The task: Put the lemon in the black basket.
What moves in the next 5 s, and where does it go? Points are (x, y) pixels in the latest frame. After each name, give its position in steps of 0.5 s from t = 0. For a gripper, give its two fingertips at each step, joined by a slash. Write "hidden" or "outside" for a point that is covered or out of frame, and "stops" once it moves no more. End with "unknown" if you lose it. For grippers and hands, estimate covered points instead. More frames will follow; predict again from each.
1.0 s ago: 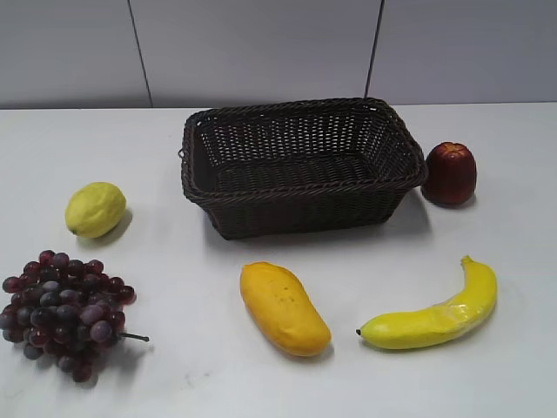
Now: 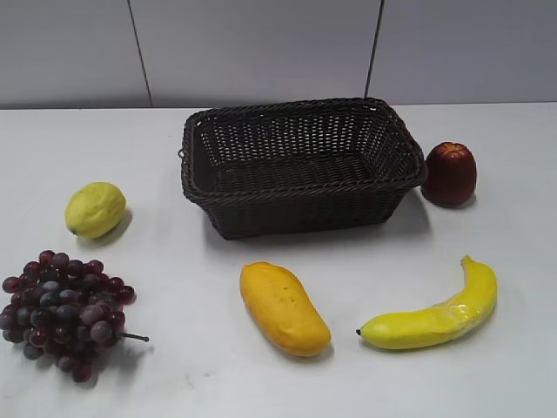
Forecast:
yellow lemon: (95, 210) (95, 210) (95, 210) (95, 210) (102, 158) (171, 85) (270, 112) (303, 151) (332, 185) stops
robot's left gripper: outside outside (24, 191)/(74, 190) (76, 212)/(117, 217) (83, 198)/(116, 202) (166, 58)/(199, 49) (264, 148)/(298, 151) (246, 128)/(285, 130) (57, 103)/(100, 102) outside outside

